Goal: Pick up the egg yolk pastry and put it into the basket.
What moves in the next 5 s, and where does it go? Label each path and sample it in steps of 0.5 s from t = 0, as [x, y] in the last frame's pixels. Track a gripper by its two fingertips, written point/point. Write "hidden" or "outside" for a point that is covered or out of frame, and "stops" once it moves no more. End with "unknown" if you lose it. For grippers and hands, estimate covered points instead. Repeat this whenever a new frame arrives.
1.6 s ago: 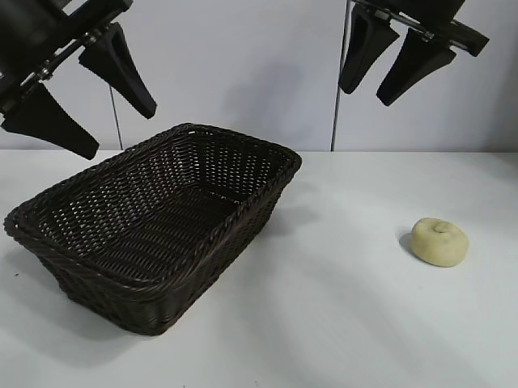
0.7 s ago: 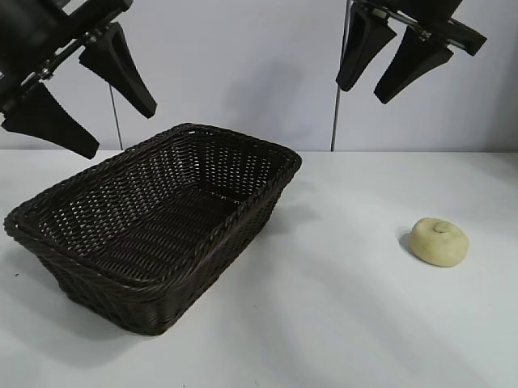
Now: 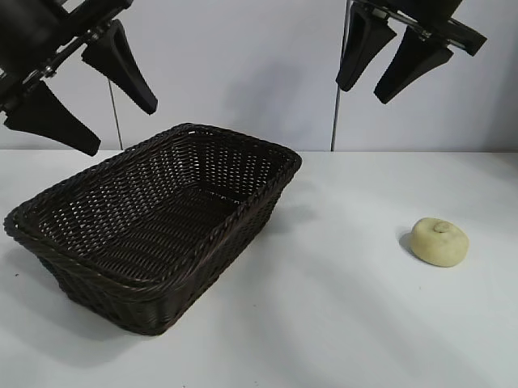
dark wicker basket: [154, 225] [154, 225] [154, 225] [154, 225] [154, 225] [154, 225] [154, 225] [155, 225] [167, 224] [179, 221] [182, 213]
left gripper: [153, 111]/[96, 152] [102, 119]/[42, 160] [54, 149]/[0, 190] [43, 179]/[0, 224] [41, 187]/[0, 234] [44, 187]/[0, 238] [67, 214]/[3, 267] [91, 253]/[34, 312] [87, 257]/[58, 289] [87, 254]/[76, 272] [88, 240]/[77, 259]

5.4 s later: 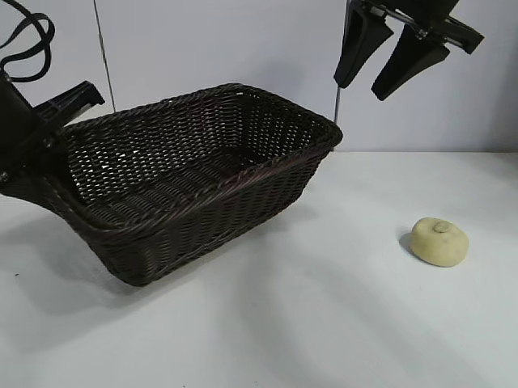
dark wicker basket: [183, 179] [193, 199] [209, 207] [205, 217] [212, 225] [219, 234] stops
left gripper: [83, 204]/[69, 215] [90, 216]/[72, 218] [110, 200]/[91, 201] [112, 199]/[94, 198] [119, 207]/[100, 207] [126, 215]/[106, 215] [148, 204]/[80, 212] [144, 186]/[81, 200] [130, 138]/[66, 154] [127, 81]/[62, 108] [163, 65]/[99, 109]

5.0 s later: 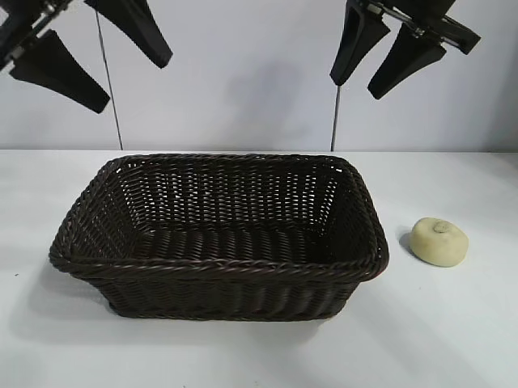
pale yellow egg yolk pastry: [439, 242] [439, 242] [439, 242] [439, 242] [439, 242] [439, 242] [439, 242] [439, 241] [441, 230] [446, 184] [438, 123]
left gripper: [166, 64]/[103, 110] [183, 63]/[123, 112] [177, 69]/[118, 114] stops
right gripper: [337, 83]/[375, 96] [336, 83]/[374, 96] [337, 83]/[375, 96] [391, 90]/[430, 101] [460, 100]/[503, 111] [444, 154]/[506, 169] [427, 189]/[489, 208] [418, 231]/[469, 246] [433, 226]/[458, 226] [439, 182]/[464, 178] [431, 121]/[456, 115]

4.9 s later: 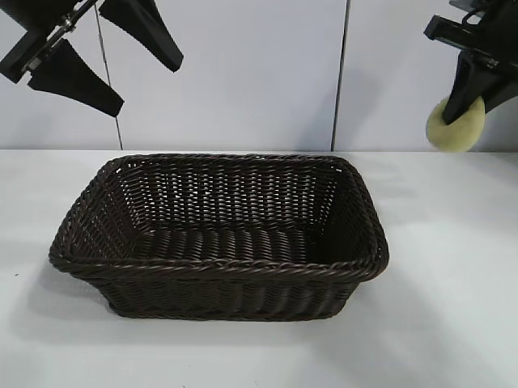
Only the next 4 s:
pale yellow egg yolk pastry: [455, 124] [385, 121] [304, 145] [265, 200] [262, 243] stops
right gripper: [448, 121]/[474, 116] [377, 120]/[400, 112] [295, 144]/[320, 135] [258, 200]/[281, 189] [242, 200]/[285, 203] [271, 137]/[317, 148] [330, 98]/[375, 112] [354, 90]/[399, 105] [361, 89]/[406, 103]

